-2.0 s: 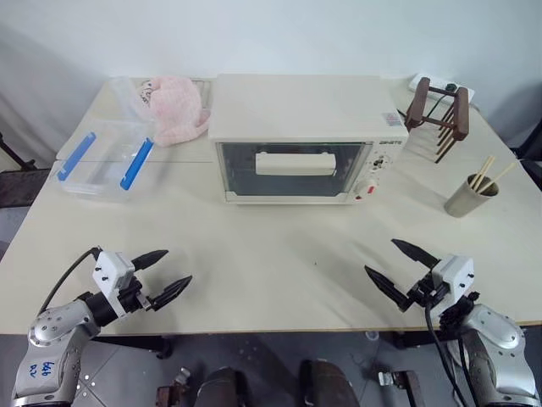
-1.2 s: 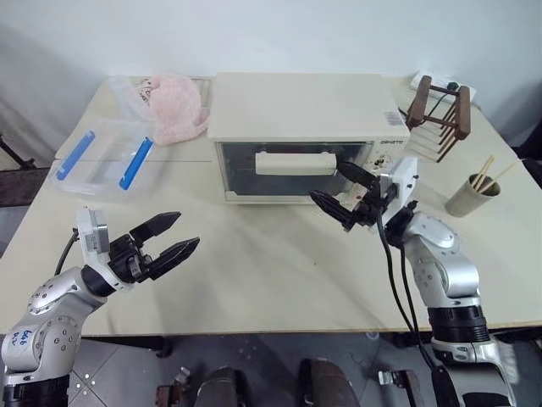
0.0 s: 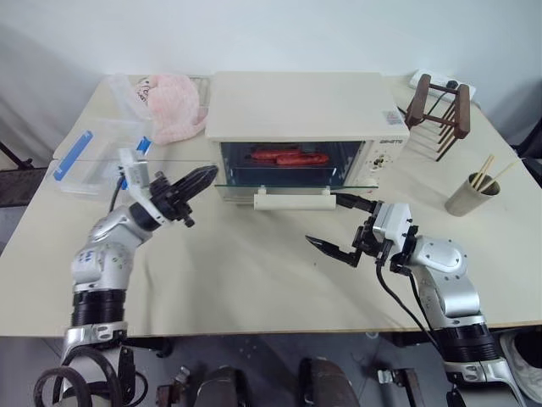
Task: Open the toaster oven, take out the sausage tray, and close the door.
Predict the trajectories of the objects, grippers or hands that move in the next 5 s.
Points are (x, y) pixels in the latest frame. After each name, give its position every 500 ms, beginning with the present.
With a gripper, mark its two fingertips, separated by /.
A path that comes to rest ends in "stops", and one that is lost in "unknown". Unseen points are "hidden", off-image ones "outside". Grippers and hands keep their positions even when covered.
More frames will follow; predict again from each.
glass oven door with white handle: (292, 192) (291, 209) (289, 227) (289, 234) (287, 234) (283, 234) stops
left gripper: (216, 166)/(218, 169) (228, 195)/(231, 198) (241, 224)/(243, 227) (220, 224)/(229, 235) (194, 215)/(213, 232) (193, 215)/(212, 232) (191, 215)/(210, 232) (191, 217)/(210, 234) (190, 214)/(209, 231) (193, 205)/(212, 223) (204, 189)/(224, 209)
right gripper: (329, 196)/(305, 236) (336, 190)/(313, 230) (344, 185)/(320, 225) (315, 166)/(300, 203) (297, 158)/(293, 180) (292, 171)/(291, 181) (289, 172)/(287, 180) (292, 158)/(291, 164) (292, 159)/(291, 164) (288, 162)/(287, 166) (285, 165)/(285, 169)

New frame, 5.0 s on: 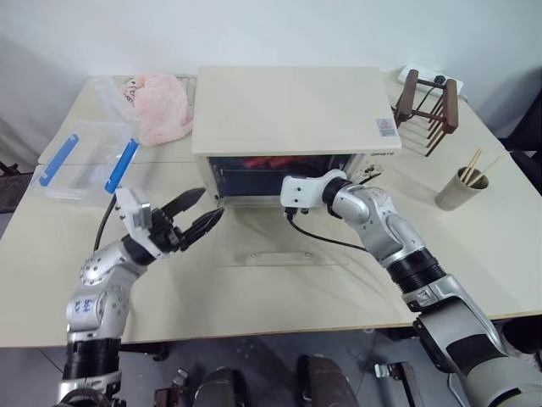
white toaster oven: (293, 133) (289, 131) (292, 131) (303, 132) (305, 132) (304, 133) (303, 133) (302, 133) (299, 133) (305, 134) (307, 135)
metal baking tray: (279, 153) (275, 153) (275, 169) (285, 190) (289, 203) (288, 210) (281, 215) (272, 221) (243, 232) (174, 244) (117, 226)
smooth red sausage: (267, 159) (263, 159) (266, 178) (279, 202) (282, 216) (282, 223) (277, 230) (269, 236) (240, 248) (176, 257) (132, 232)
split red sausage: (293, 158) (291, 159) (295, 179) (307, 202) (312, 214) (312, 219) (307, 223) (298, 227) (270, 238) (203, 238) (149, 210)
left gripper: (205, 188)/(224, 208) (209, 146)/(230, 165) (214, 142)/(232, 161) (214, 148)/(231, 164) (216, 180)/(224, 190) (226, 211)/(223, 216) (249, 207)/(245, 215) (243, 223)/(241, 228) (214, 234)/(213, 239) (147, 254)/(148, 259) (100, 245)/(103, 249)
right gripper: (285, 165)/(285, 170) (284, 167)/(284, 171) (287, 188)/(288, 193) (300, 213)/(301, 218) (306, 225)/(308, 230) (308, 231)/(309, 236) (303, 235)/(306, 240) (313, 233)/(315, 246) (355, 217)/(348, 257) (371, 239)/(368, 251) (343, 247)/(342, 252)

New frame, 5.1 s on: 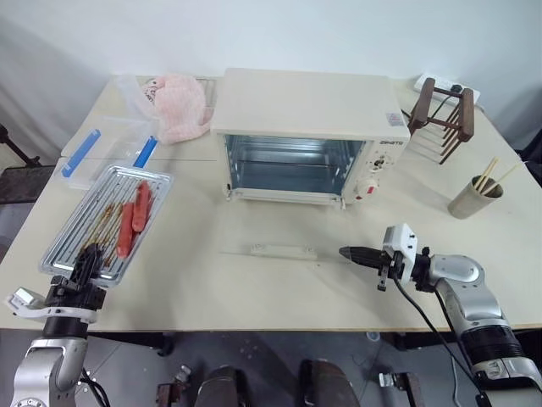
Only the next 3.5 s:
white toaster oven: (307, 135) (311, 134) (315, 134) (315, 135) (326, 137) (341, 139) (331, 137) (319, 136)
glass oven door with white handle: (285, 229) (292, 197) (299, 168) (299, 168) (308, 169) (323, 170) (313, 169) (302, 168)
metal baking tray: (109, 223) (116, 217) (134, 221) (205, 247) (271, 262) (292, 260) (293, 263) (286, 265)
smooth red sausage: (126, 229) (132, 224) (148, 229) (208, 260) (265, 280) (285, 278) (285, 281) (278, 281)
split red sausage: (141, 206) (149, 200) (167, 207) (238, 248) (300, 281) (320, 283) (320, 285) (313, 284)
left gripper: (94, 243)/(97, 248) (101, 237)/(104, 241) (117, 238)/(119, 243) (179, 251)/(179, 255) (243, 256)/(241, 260) (270, 253)/(267, 257) (249, 255)/(250, 266) (176, 247)/(193, 277)
right gripper: (340, 248)/(339, 252) (349, 210)/(348, 213) (360, 185)/(358, 196) (376, 233)/(367, 275) (398, 244)/(385, 285) (407, 252)/(394, 294) (403, 251)/(392, 294) (390, 246)/(384, 290)

